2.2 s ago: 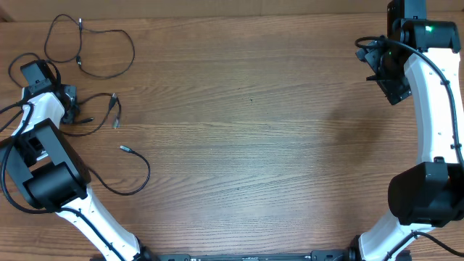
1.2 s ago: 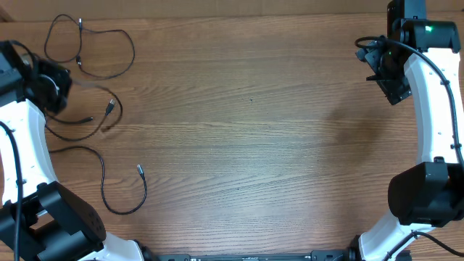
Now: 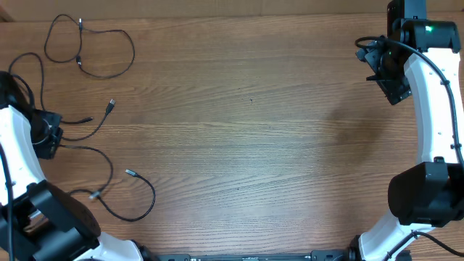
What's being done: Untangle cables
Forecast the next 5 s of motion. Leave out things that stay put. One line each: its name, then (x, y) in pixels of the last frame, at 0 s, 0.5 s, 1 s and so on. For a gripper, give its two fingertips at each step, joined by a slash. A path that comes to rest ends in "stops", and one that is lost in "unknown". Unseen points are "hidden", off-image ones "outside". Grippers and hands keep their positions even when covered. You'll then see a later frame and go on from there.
long black cable: (78, 180) (80, 182) (80, 182) (80, 181) (80, 181) (80, 181) (79, 180) (74, 174) (64, 175) stops
robot's left gripper: (60, 147)/(60, 147) (81, 162)/(83, 157) (76, 170)/(92, 146) (18, 198)/(29, 164) outside/(9, 190) (1, 225)/(30, 198) (5, 212)/(16, 202) outside outside (9, 146)/(29, 123) (71, 136)/(91, 109)

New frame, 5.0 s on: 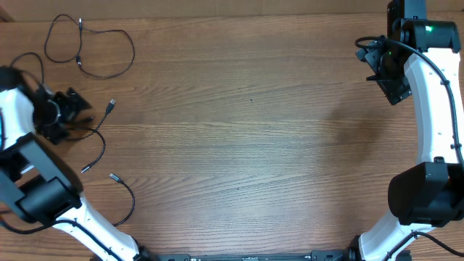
long black cable: (64, 175) (64, 175) (64, 175) (64, 175) (64, 175) (64, 175) (64, 175) (63, 176) (63, 178) (64, 182) (65, 185)
robot's left gripper: (71, 136)/(91, 109) (56, 142)/(72, 112) (61, 143)/(71, 123) (63, 137)/(68, 127) (61, 135)/(66, 125) (60, 137)/(67, 123) (61, 134)/(66, 124) (62, 130)/(62, 129) (55, 126)/(55, 126) (61, 148)/(61, 148) (77, 146)/(77, 146)

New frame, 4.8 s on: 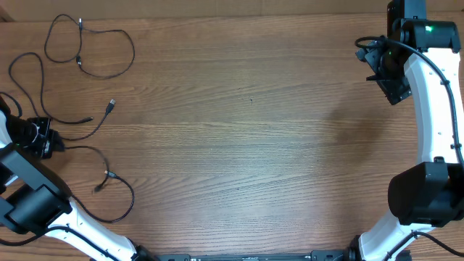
robot's left gripper: (66, 149)/(66, 149) (85, 153)/(85, 153) (75, 167)/(75, 167) (72, 176)/(76, 165) (84, 167)/(97, 135) (116, 132)/(146, 115) (188, 149)/(229, 168) (188, 148)/(229, 169) (197, 143)/(227, 172) (174, 147)/(205, 173) (167, 149)/(201, 173)

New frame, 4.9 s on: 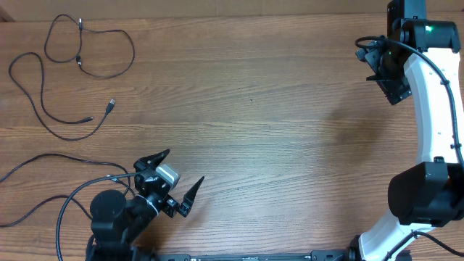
robot's left gripper: (169, 151)/(202, 176) (158, 144)/(194, 163) (148, 146)/(185, 158) (137, 152)/(175, 155) (123, 154)/(162, 152) stops
robot's right gripper: (367, 63)/(390, 94) (367, 63)/(390, 94) (367, 63)/(390, 94) (367, 63)/(390, 94) (367, 63)/(390, 94) (367, 63)/(390, 94) (367, 63)/(390, 94) (367, 63)/(390, 94) (370, 48)/(396, 78) (375, 29)/(409, 54) (363, 84)/(405, 91)

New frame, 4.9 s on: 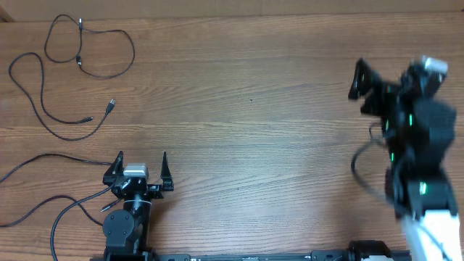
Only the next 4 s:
robot's right gripper: (361, 67)/(402, 76) (357, 131)/(400, 132) (342, 142)/(382, 139) (334, 146)/(372, 143) stops

